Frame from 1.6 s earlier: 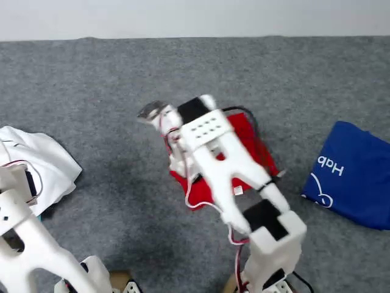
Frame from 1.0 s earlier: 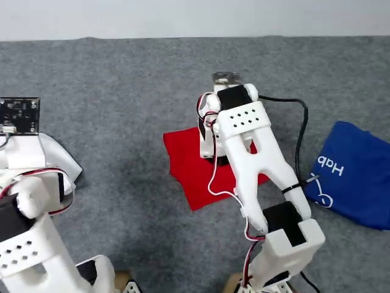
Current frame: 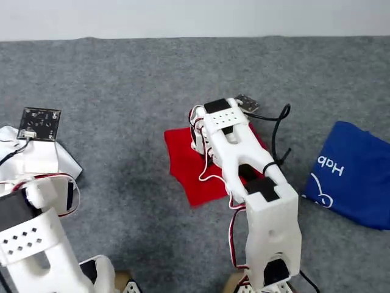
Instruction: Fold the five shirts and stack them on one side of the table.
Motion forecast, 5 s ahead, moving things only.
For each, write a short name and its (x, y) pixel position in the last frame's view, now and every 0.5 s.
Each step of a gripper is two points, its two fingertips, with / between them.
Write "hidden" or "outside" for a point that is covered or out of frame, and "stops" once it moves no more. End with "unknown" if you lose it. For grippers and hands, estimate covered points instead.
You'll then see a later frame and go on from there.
red shirt: (217, 158) (218, 154) (220, 150) (233, 153) (240, 158) (240, 158) (240, 158) (241, 157) (245, 156) (258, 152) (277, 150)
right gripper: (238, 174)/(216, 164) (239, 168)/(224, 161) (240, 161)/(233, 159) (258, 157)/(250, 155) (286, 157)/(256, 154) (274, 150)/(244, 146) (271, 162)/(244, 151) (263, 157)/(247, 150) (258, 151)/(251, 149) (271, 143)/(264, 140) (292, 137)/(284, 135)

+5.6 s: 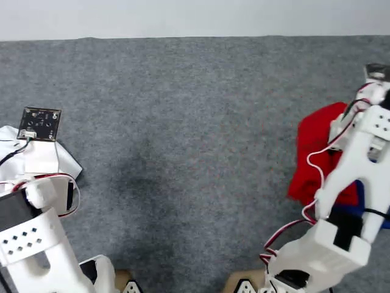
red shirt: (333, 154) (344, 156) (350, 163) (353, 167) (353, 167) (353, 168) (353, 169) (354, 170) stops
right gripper: (353, 146)/(346, 144) (370, 150)/(363, 147) (377, 160)/(370, 156) (386, 163)/(378, 157) (380, 174)/(364, 164) (380, 185)/(361, 174) (385, 195)/(369, 185) (389, 189)/(378, 178) (389, 182)/(385, 171) outside (386, 153)/(370, 143)

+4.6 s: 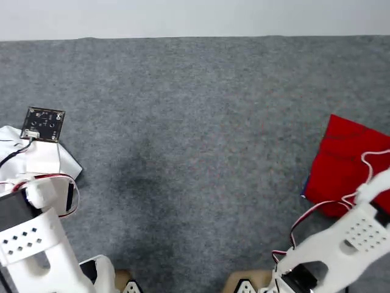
white shirt: (32, 170) (32, 170) (34, 166) (36, 163) (38, 160) (82, 110) (145, 127) (139, 150) (130, 152) (120, 154) (111, 156)
left gripper: (56, 175)/(35, 172) (56, 175)/(35, 172) (55, 166)/(40, 163) (54, 158)/(44, 154) (54, 149)/(49, 145) (69, 51)/(63, 50) (123, 53)/(116, 52) (62, 131)/(56, 129) (70, 136)/(59, 132) (79, 141)/(62, 135) (102, 153)/(81, 144)
right gripper: outside (386, 153)/(370, 143) (370, 168)/(355, 160) (354, 184)/(341, 177) (338, 200)/(327, 194) (338, 200)/(327, 194) (325, 194)/(314, 191) (266, 170)/(255, 176) (257, 163)/(246, 169) (247, 156)/(236, 162) (245, 152)/(234, 158)

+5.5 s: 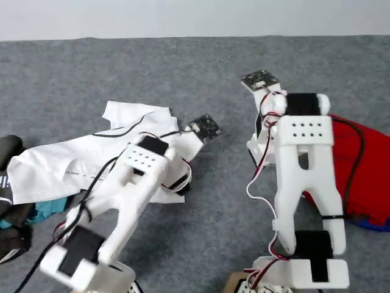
white shirt: (104, 157) (102, 157) (97, 156) (97, 156) (98, 156) (99, 156) (99, 156) (88, 162) (71, 176) (72, 189) (71, 188)
left gripper: (183, 193)/(163, 176) (178, 194)/(168, 184) (138, 140)/(132, 136) (66, 172)/(49, 162) (81, 165)/(56, 155) (88, 167)/(60, 154) (80, 173)/(63, 162) (45, 167)/(41, 162) (1, 172)/(0, 168) (2, 203)/(0, 199) (3, 203)/(0, 199)
right gripper: (268, 164)/(258, 168) (276, 162)/(266, 167) (276, 162)/(266, 167) (269, 164)/(259, 168) (267, 164)/(257, 169) (266, 164)/(256, 169) (266, 164)/(256, 169) (259, 165)/(249, 171) (226, 161)/(214, 172) (171, 150)/(155, 166) (141, 152)/(129, 165)

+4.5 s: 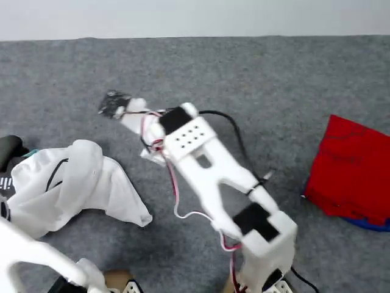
white shirt: (72, 189) (71, 188) (71, 188) (70, 187) (101, 158) (123, 156) (145, 159) (157, 162) (156, 164) stops
left gripper: (2, 203)/(0, 199) (3, 203)/(0, 199) (3, 203)/(0, 200) (4, 204)/(0, 200) (24, 172)/(18, 171) (53, 164)/(47, 162) (84, 161)/(78, 158) (101, 161)/(95, 158) (97, 167)/(91, 164) (93, 173)/(87, 170) (92, 175)/(87, 171)
right gripper: (171, 150)/(155, 166) (141, 152)/(129, 165) (112, 155)/(103, 164) (82, 157)/(77, 164) (126, 114)/(122, 120) (167, 123)/(162, 129) (207, 146)/(200, 152) (229, 166)/(222, 174) (226, 182)/(216, 195) (224, 197)/(211, 216) (225, 202)/(213, 220)

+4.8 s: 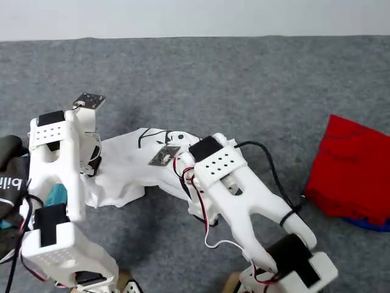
white shirt: (155, 166) (155, 166) (155, 166) (158, 158) (171, 139) (168, 137) (165, 192) (174, 193) (179, 189) (182, 183) (183, 176)
left gripper: (92, 175)/(87, 171) (92, 175)/(87, 171) (92, 175)/(87, 171) (100, 143)/(94, 141) (79, 93)/(72, 92) (26, 98)/(13, 84) (5, 151)/(0, 153) (85, 136)/(82, 131) (121, 118)/(118, 112) (128, 100)/(124, 95) (133, 91)/(129, 86)
right gripper: (227, 203)/(213, 225) (224, 200)/(213, 214) (219, 201)/(212, 207) (226, 168)/(220, 173) (260, 117)/(253, 122) (326, 121)/(318, 133) (328, 172)/(317, 187) (286, 176)/(279, 185) (269, 161)/(264, 167) (269, 133)/(264, 138) (271, 120)/(265, 125)

